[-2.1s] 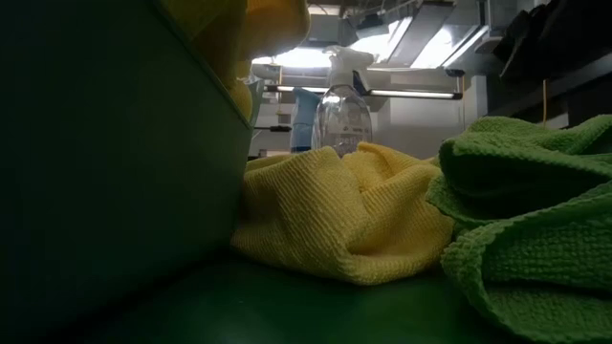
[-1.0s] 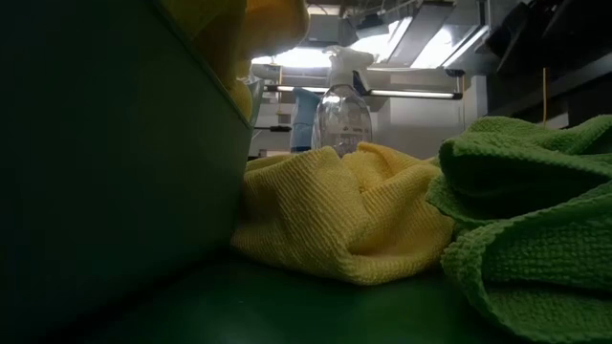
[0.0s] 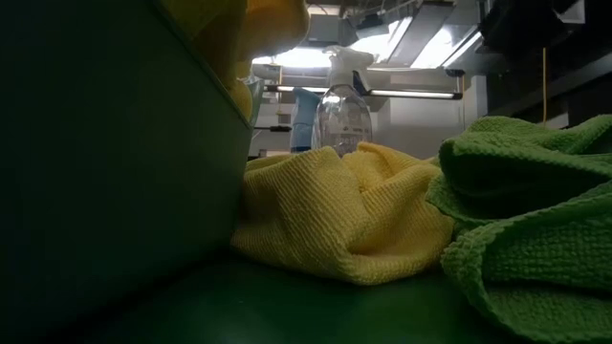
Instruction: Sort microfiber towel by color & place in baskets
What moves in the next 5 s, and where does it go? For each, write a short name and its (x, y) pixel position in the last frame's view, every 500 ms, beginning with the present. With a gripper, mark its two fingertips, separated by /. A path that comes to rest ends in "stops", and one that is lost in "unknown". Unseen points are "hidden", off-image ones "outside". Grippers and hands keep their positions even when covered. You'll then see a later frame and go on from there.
yellow microfiber towel: (342, 214) (342, 214) (342, 214) (342, 219) (342, 217) (340, 214) (354, 151) (356, 124) (356, 124) (354, 121) (349, 115)
green microfiber towel: (534, 226) (534, 226) (534, 226) (535, 230) (535, 229) (535, 226) (535, 178) (535, 161) (535, 161) (533, 161) (526, 161)
black robot gripper: (486, 48)/(478, 29) (482, 44)/(436, 9) (391, 93)/(388, 65) (386, 175)/(431, 173) (389, 184)/(428, 185) (387, 172)/(406, 172) (381, 54)/(394, 54) (392, 0)/(406, 0) outside outside outside

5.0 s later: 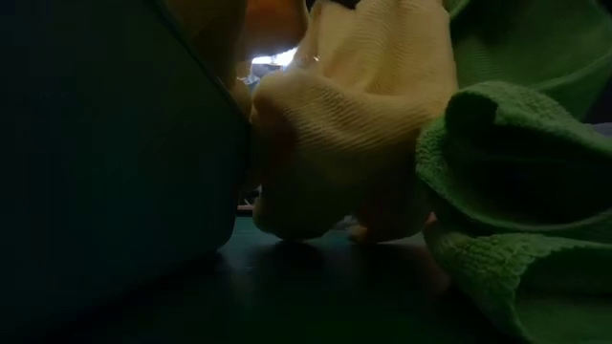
yellow microfiber towel: (349, 115) (340, 85) (331, 81) (330, 81) hidden hidden hidden (245, 7) (224, 13) (236, 14) (244, 14)
green microfiber towel: (526, 161) (507, 169) (498, 176) (497, 229) stops

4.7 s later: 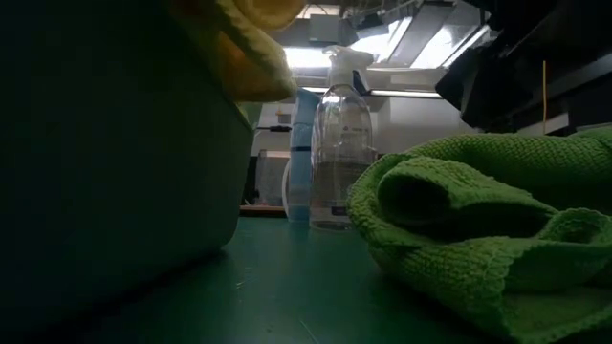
green microfiber towel: (497, 229) (497, 229) (493, 239) (502, 235) (496, 209) (420, 109) (344, 10) (318, 1) (314, 1) hidden hidden
black robot gripper: outside (507, 158)/(564, 158) (491, 197)/(560, 201) (497, 193)/(543, 196) (507, 182)/(526, 182) outside outside outside outside outside outside

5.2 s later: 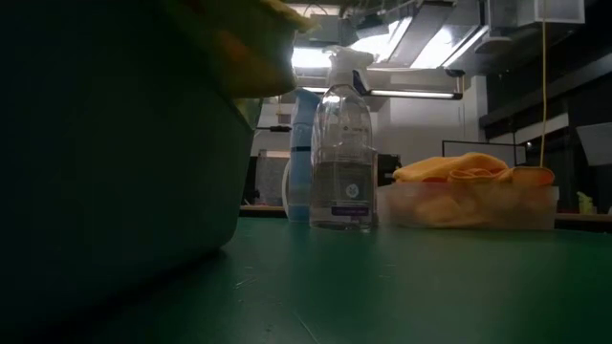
black robot gripper: outside outside outside outside outside (430, 25)/(434, 16) (446, 72)/(447, 63) (448, 69)/(447, 60) (450, 67)/(447, 58) (437, 72)/(434, 64) (395, 102)/(393, 96)

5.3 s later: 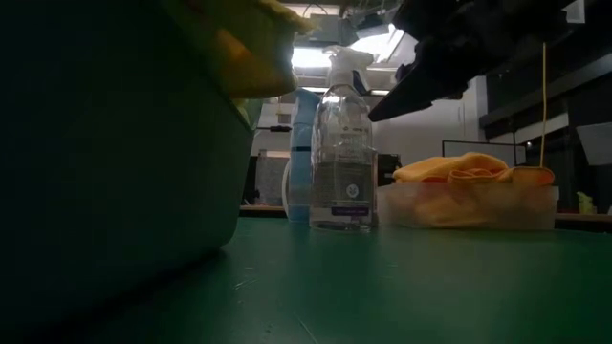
black robot gripper: (370, 120)/(369, 115) (369, 122)/(367, 116) (368, 123)/(365, 118) (368, 124)/(365, 119) (368, 125)/(365, 120) (368, 127)/(364, 122) (370, 129)/(366, 124) (378, 134)/(373, 129) (378, 129)/(373, 123) stops

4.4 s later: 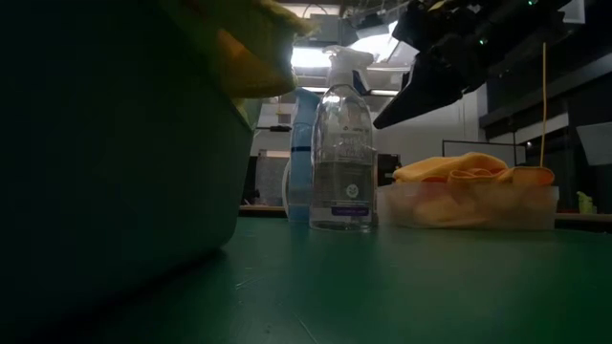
yellow microfiber towel: (244, 14) (248, 17) (251, 19) stops
black robot gripper: (378, 129)/(373, 123) (378, 129)/(373, 123) (378, 129)/(373, 123) (378, 130)/(374, 124) (389, 110)/(385, 104) (406, 76)/(404, 71) (420, 49)/(419, 44) outside (476, 67)/(473, 55) (473, 75)/(476, 61) (470, 84)/(479, 66)

